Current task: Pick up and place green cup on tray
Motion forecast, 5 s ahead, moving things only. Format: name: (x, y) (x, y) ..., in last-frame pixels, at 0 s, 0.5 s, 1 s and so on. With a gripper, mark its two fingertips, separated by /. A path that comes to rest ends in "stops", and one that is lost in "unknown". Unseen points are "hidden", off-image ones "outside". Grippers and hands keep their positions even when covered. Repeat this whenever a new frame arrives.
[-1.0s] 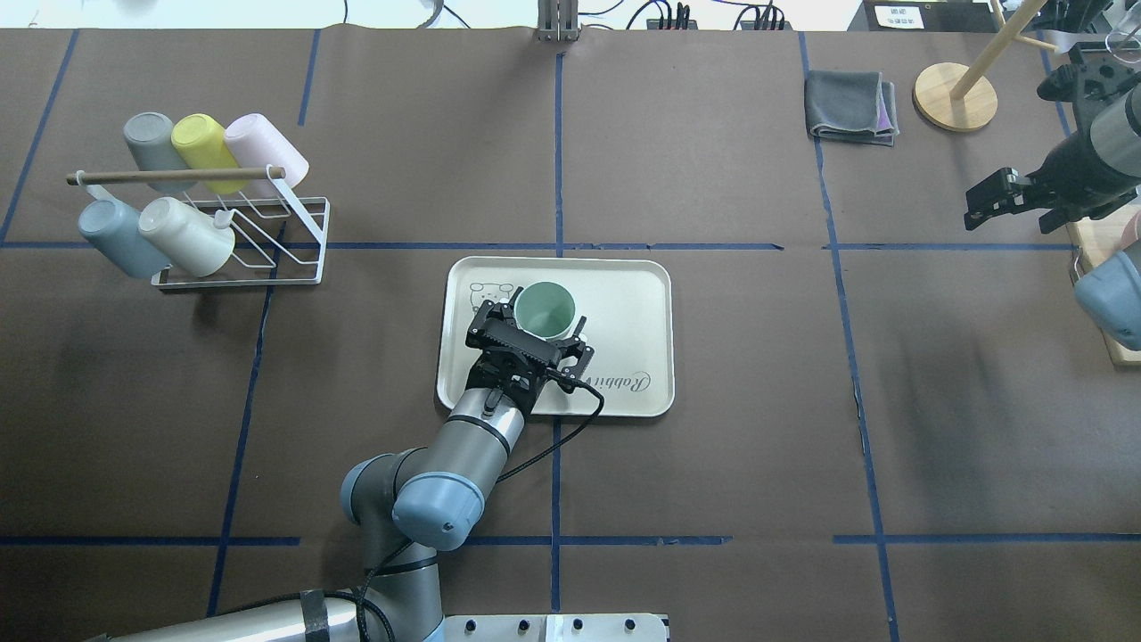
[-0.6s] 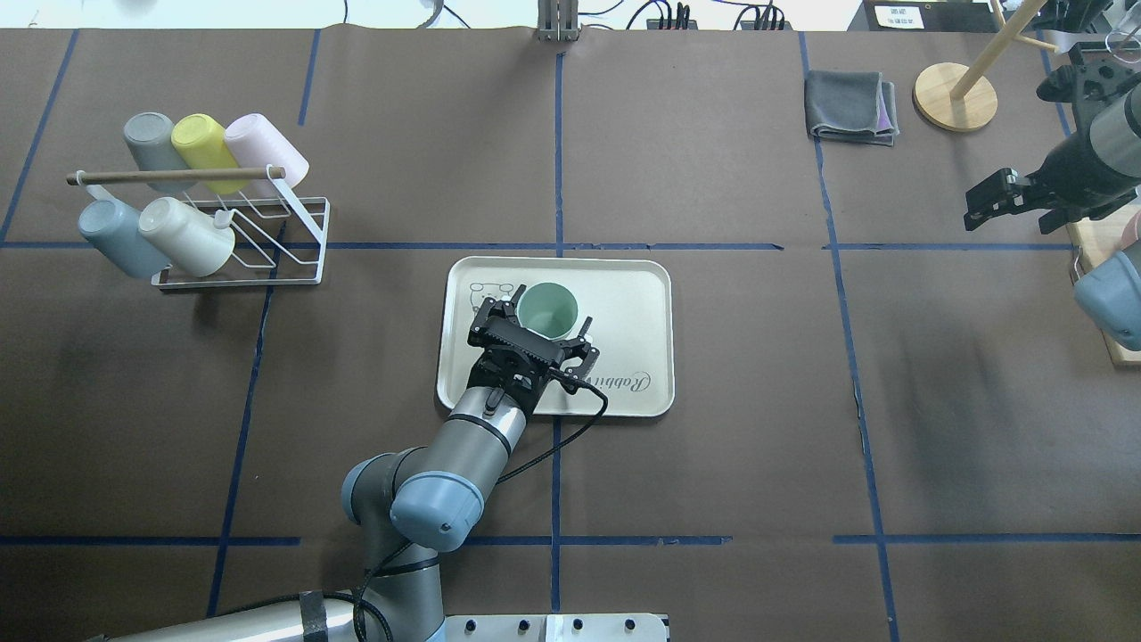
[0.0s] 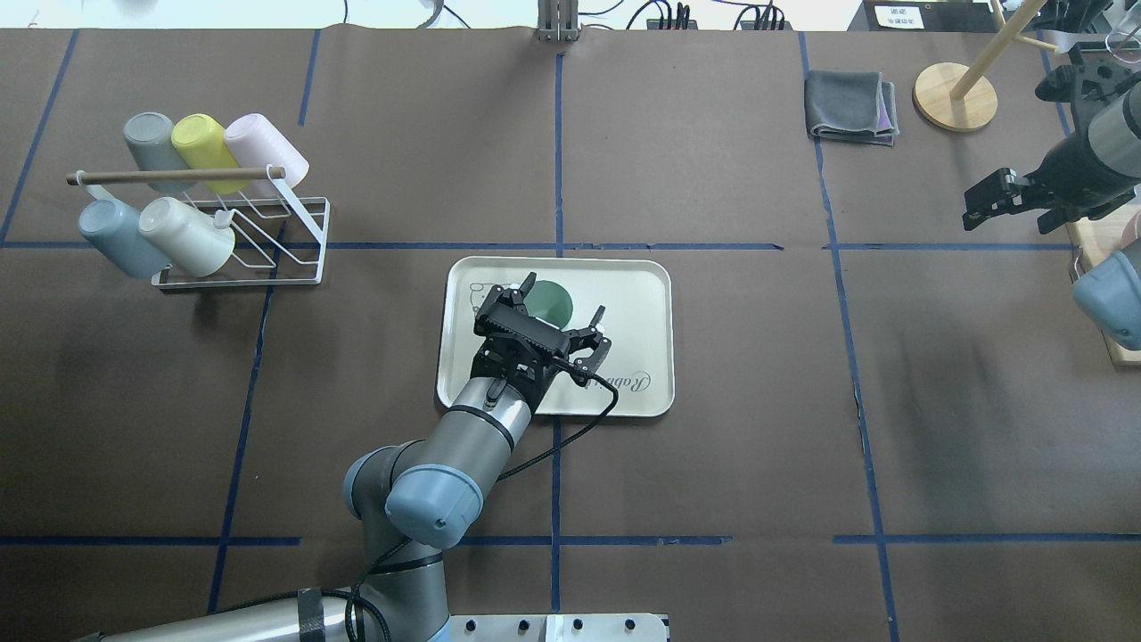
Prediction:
robot's left gripper: (536, 277)/(599, 308) (539, 234)/(603, 269) (481, 162)/(547, 201) (376, 86)/(445, 126) (183, 73)/(250, 102) outside/(5, 128) outside outside outside outside outside
robot's right gripper: (968, 224)/(1038, 227) (968, 224)/(1038, 226) (973, 222)/(1043, 225) (983, 217)/(1053, 221) (1000, 210)/(1071, 213) (1042, 211)/(1112, 212) outside outside outside outside outside

